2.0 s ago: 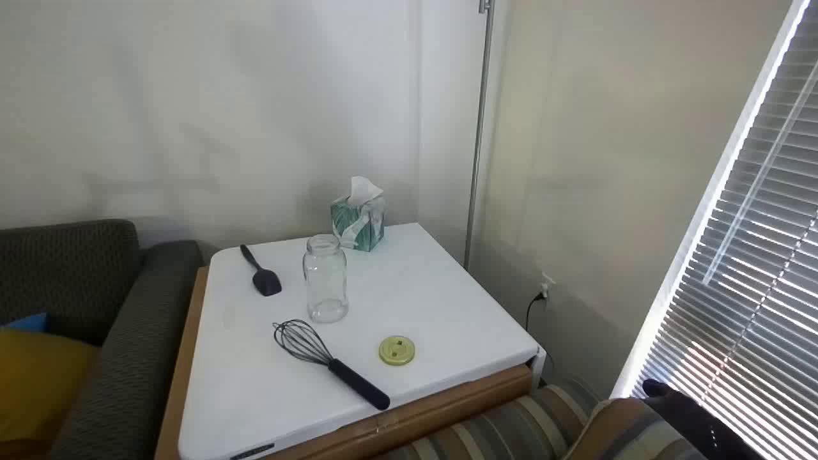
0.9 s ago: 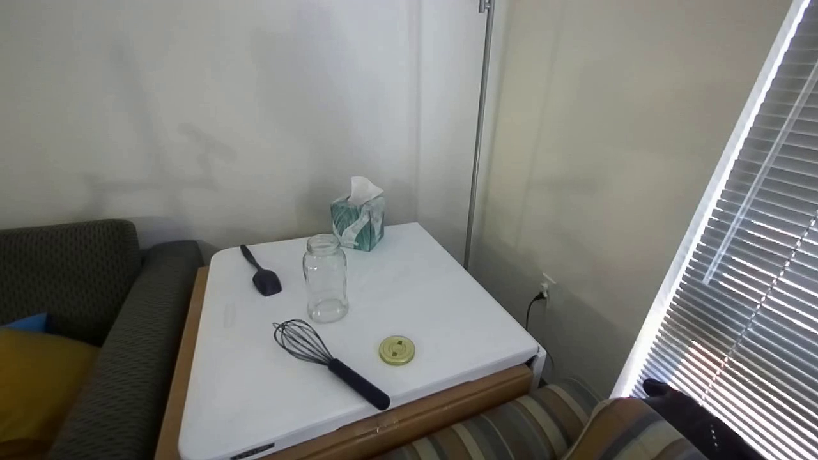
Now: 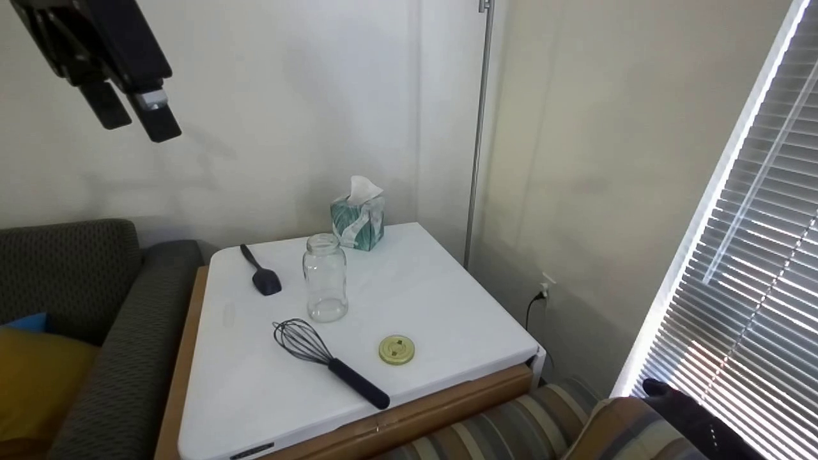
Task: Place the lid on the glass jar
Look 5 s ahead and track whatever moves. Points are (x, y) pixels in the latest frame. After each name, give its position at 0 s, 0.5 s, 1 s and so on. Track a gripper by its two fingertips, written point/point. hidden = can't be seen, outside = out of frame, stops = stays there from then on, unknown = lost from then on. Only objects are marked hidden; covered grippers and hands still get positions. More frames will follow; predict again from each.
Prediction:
gripper: (172, 133)/(125, 124) (187, 129)/(131, 125) (310, 183)/(237, 177) (385, 248)/(321, 236) (383, 246)/(322, 234) (387, 290)/(331, 274) (410, 302)/(360, 285) (409, 325)/(364, 303) (405, 325)/(361, 306) (401, 349)/(358, 330) (414, 360)/(375, 340)

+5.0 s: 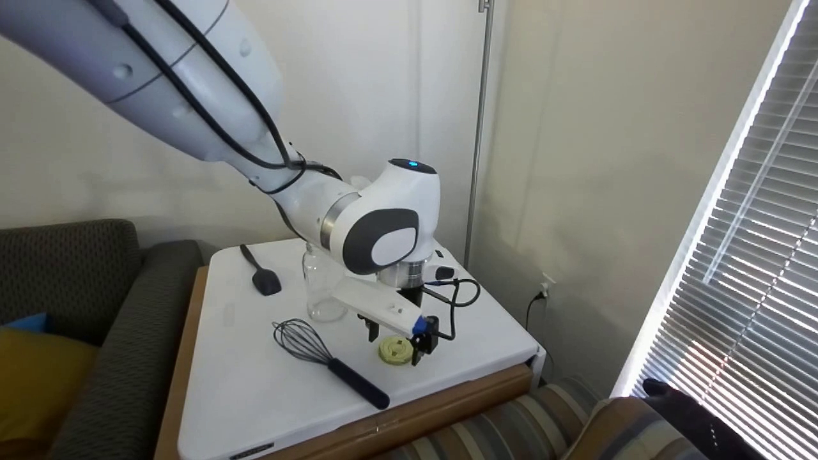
gold jar lid: (396, 350) (397, 351) (398, 352) (395, 352) (392, 351) (391, 351) (399, 322) (410, 266) (385, 213) (349, 205) (330, 218)
gripper: (414, 360)/(375, 340) (422, 356)/(384, 337) (421, 354)/(393, 340) (410, 359)/(372, 340) (406, 361)/(370, 343) (406, 360)/(377, 346) (414, 330)/(383, 322) (427, 268)/(395, 268) (408, 212)/(375, 216) (369, 200)/(333, 204) (347, 224)/(311, 226)

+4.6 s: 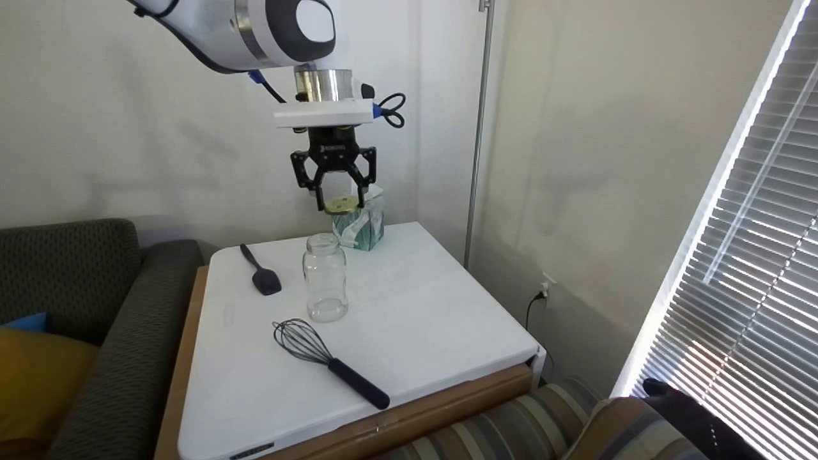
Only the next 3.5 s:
gold jar lid: (341, 204) (327, 221) (318, 233) (318, 237) stops
gripper: (362, 205)/(327, 208) (344, 226)/(308, 229) (336, 237)/(300, 238) (336, 242)/(301, 243) (340, 239)/(305, 241) (341, 242)/(306, 245) (348, 246)/(302, 251) (350, 229)/(302, 233)

